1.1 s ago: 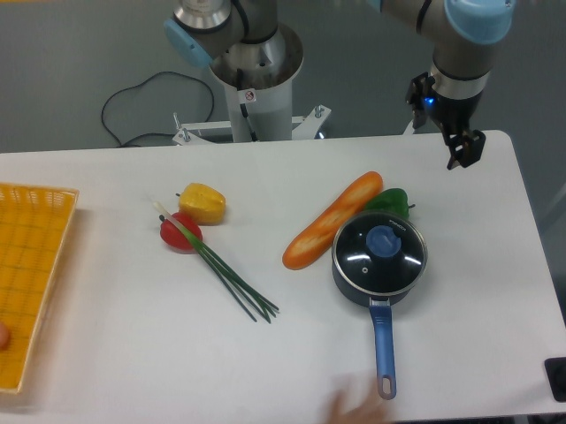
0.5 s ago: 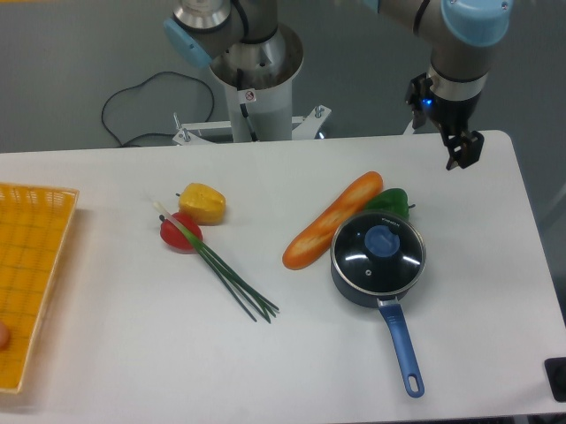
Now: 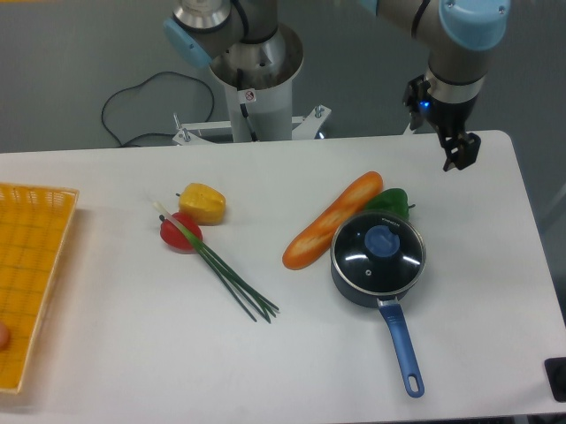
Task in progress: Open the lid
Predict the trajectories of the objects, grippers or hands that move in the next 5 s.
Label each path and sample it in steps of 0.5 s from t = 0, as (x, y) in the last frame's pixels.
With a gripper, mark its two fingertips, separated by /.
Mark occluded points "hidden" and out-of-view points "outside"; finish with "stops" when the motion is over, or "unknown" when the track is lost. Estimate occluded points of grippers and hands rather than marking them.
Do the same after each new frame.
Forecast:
gripper: (449, 166)/(417, 129) (441, 175)/(402, 144) (434, 189)/(393, 158) (432, 196)/(387, 169) (437, 207)/(390, 182) (430, 233)/(383, 208) (407, 246)/(364, 218) (408, 249)/(366, 221) (405, 253)/(363, 225) stops

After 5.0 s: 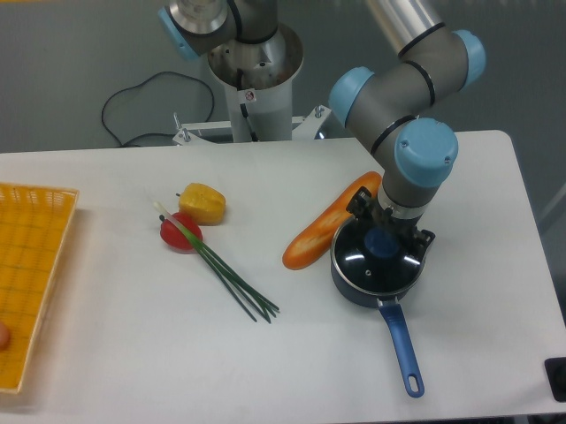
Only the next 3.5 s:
glass lid with blue knob: (378, 253) (377, 252) (376, 252) (377, 251) (383, 249) (386, 237) (387, 223) (385, 222)
gripper: (402, 254)/(362, 226) (402, 255)/(362, 226) (401, 254)/(361, 226) (392, 250)/(368, 233) (397, 247)/(375, 232) (402, 236)/(380, 219) (401, 218)/(379, 200) (399, 219)/(377, 201)

